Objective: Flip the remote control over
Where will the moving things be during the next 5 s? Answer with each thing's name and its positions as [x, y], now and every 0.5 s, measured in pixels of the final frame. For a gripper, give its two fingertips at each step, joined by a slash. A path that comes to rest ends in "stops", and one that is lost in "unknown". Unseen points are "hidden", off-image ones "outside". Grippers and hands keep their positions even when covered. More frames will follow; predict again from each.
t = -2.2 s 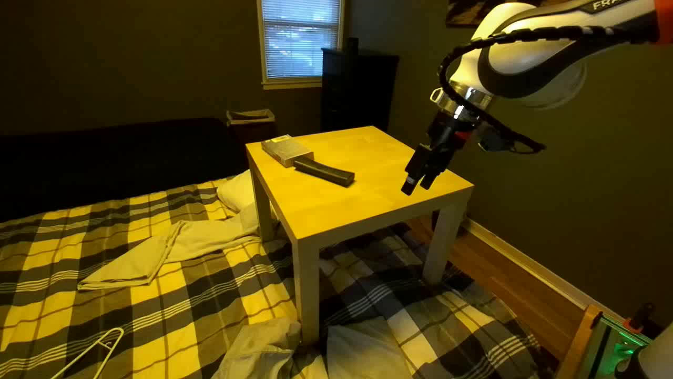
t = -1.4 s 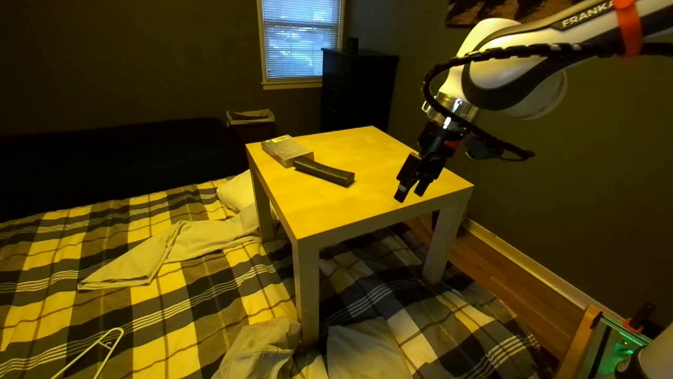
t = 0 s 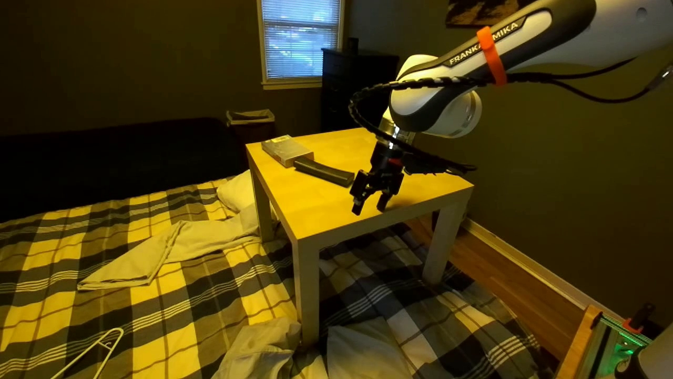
black remote control: [324, 172] [324, 172] [324, 172] [322, 172] [321, 172] [322, 173] [319, 168] [317, 163] [315, 136] [324, 113] [343, 111]
gripper: [379, 209]/[357, 214] [367, 190]/[343, 192] [369, 178]/[349, 176] [356, 176]/[339, 173] [348, 175]/[332, 172] [348, 176]/[334, 173] [346, 184]/[335, 181] [341, 184]/[335, 183] [326, 153]/[319, 151] [334, 129]/[327, 130] [366, 129]/[359, 133]

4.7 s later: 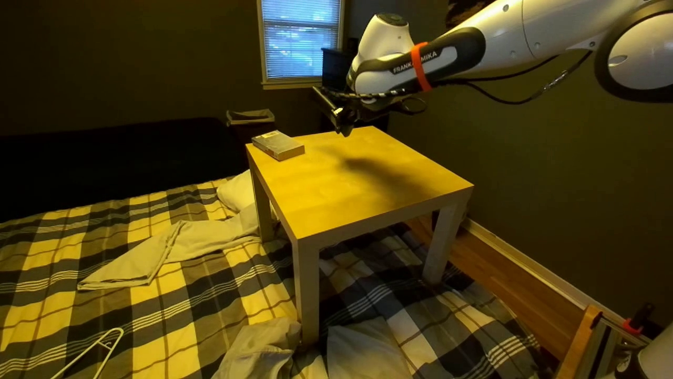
black remote control: [331, 111] [353, 112] [373, 111] [382, 119] [382, 135] [384, 140] [388, 142] [385, 148] stops
gripper: [344, 129]/[338, 131] [376, 130]/[369, 135] [386, 125]/[380, 130] [405, 124]/[399, 132] [401, 138]/[396, 146] [404, 142]/[399, 150] [408, 138]/[404, 146] [409, 137]/[402, 149] [408, 137]/[401, 149] [407, 132]/[396, 155] [407, 134]/[397, 157]

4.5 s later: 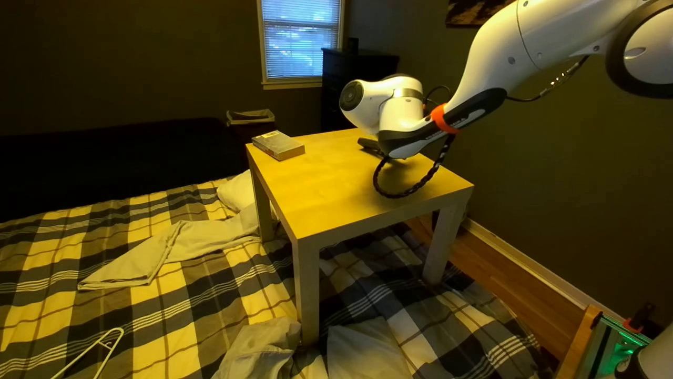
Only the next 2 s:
gripper: [407, 131]/[396, 155] [407, 134]/[397, 158] [404, 140]/[391, 159] [409, 127]/[390, 135] [399, 115]/[379, 120]

